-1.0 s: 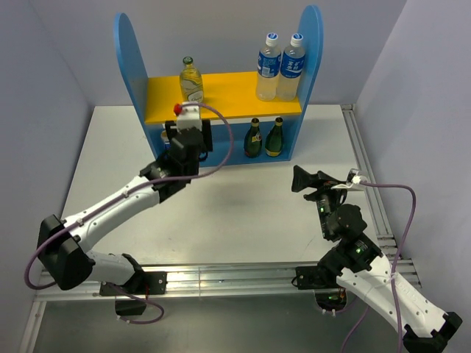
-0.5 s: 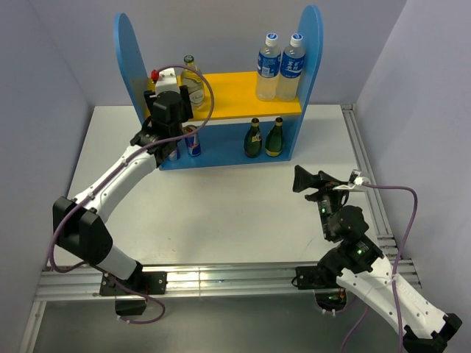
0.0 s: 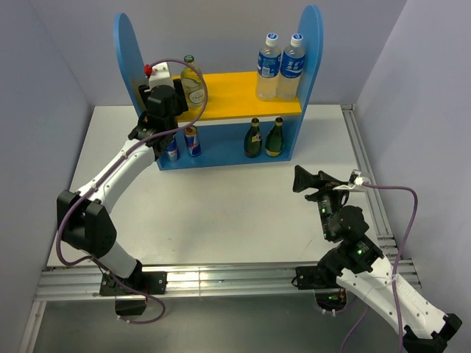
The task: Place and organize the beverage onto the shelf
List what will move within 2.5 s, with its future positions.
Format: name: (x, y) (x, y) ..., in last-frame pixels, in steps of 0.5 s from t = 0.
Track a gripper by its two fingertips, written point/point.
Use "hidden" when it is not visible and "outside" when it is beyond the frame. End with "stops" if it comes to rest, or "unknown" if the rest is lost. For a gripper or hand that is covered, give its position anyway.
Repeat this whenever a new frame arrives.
robot's left gripper: (158, 99)/(178, 95) (157, 101)/(185, 97) (158, 118)/(186, 114) (179, 180)/(205, 181) (163, 160)/(193, 159) (157, 162)/(187, 162)
robot's right gripper: (297, 165)/(319, 171) (297, 166)/(318, 172) (297, 167)/(318, 172) (272, 166)/(296, 167) (278, 146)/(303, 140) (290, 152)/(314, 144)

